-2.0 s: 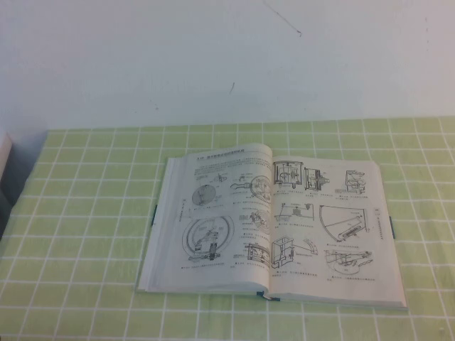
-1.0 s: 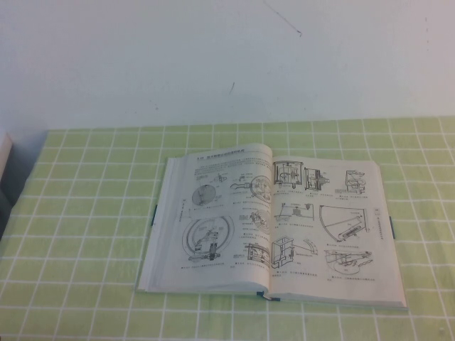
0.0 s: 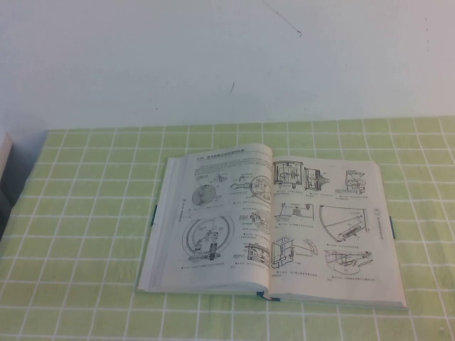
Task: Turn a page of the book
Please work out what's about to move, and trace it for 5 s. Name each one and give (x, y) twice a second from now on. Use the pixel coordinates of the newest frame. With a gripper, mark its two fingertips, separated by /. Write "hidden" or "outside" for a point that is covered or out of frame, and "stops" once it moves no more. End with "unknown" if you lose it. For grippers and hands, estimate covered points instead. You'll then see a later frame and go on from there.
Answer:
robot's left gripper: outside outside outside outside (93, 184)/(93, 184) (137, 167)/(137, 167) (213, 188)/(213, 188) (223, 216)/(223, 216) (224, 231)/(224, 231) stops
robot's right gripper: outside outside outside outside outside outside (443, 240)/outside (392, 213)/(413, 209) (370, 218)/(390, 216) (370, 215)/(390, 213) (366, 221)/(386, 219)

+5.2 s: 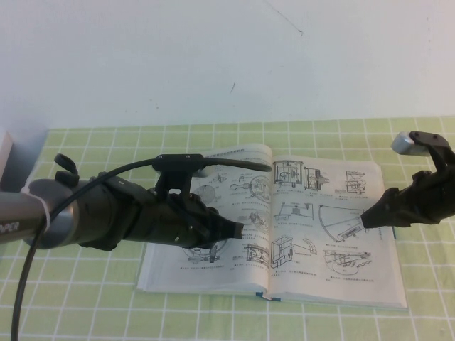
printed book page: (330, 228) (322, 226) (318, 223) (313, 216) (309, 207) (303, 202) (303, 202) (301, 200) (297, 198) (289, 197) (258, 191)
robot's left gripper: (225, 229)/(225, 229) (225, 229)/(225, 229) (226, 230)/(226, 230) (229, 232)/(229, 232) (249, 231)/(249, 231) (332, 245)/(332, 245) (376, 274)/(376, 274) (357, 265)/(357, 265) (322, 259)/(322, 259) (311, 252)/(311, 252) (288, 234)/(289, 234)
robot's right gripper: (363, 221)/(382, 220) (356, 217)/(375, 217) (342, 207)/(358, 206) (316, 190)/(333, 189) (305, 178)/(320, 180) (299, 167)/(313, 171) (299, 166)/(312, 170) (299, 166)/(312, 171) (297, 170)/(309, 174) (304, 152)/(317, 154) (375, 197)/(387, 193)

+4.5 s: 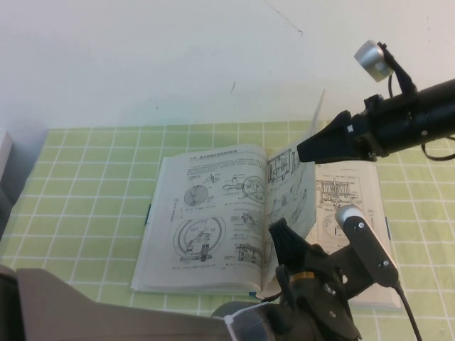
printed book page: (289, 197) (258, 191) (229, 200) (212, 217) stops
robot's left gripper: (311, 252)/(311, 252) (288, 234)/(289, 234) (270, 222)/(270, 222) (260, 184)/(260, 184) (227, 161)/(227, 161) (229, 226)/(229, 226) (233, 174)/(233, 174) (181, 146)/(182, 146) (82, 119)/(82, 119) (74, 200)/(74, 200) (75, 204)/(76, 204)
robot's right gripper: (304, 152)/(317, 154) (375, 197)/(387, 193) (344, 251)/(344, 251) (345, 254)/(345, 254) (347, 256)/(347, 256) (348, 256)/(348, 256) (376, 192)/(376, 192) outside outside outside outside

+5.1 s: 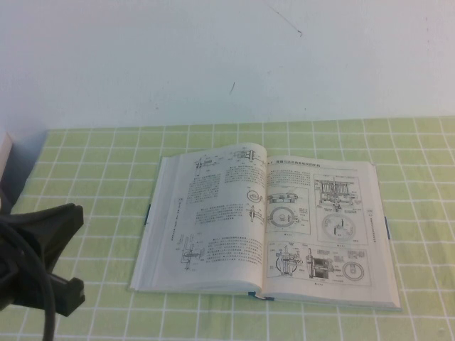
robot's left gripper: (79, 211)/(80, 211) (1, 257)/(1, 257) (3, 334)/(3, 334) outside stops

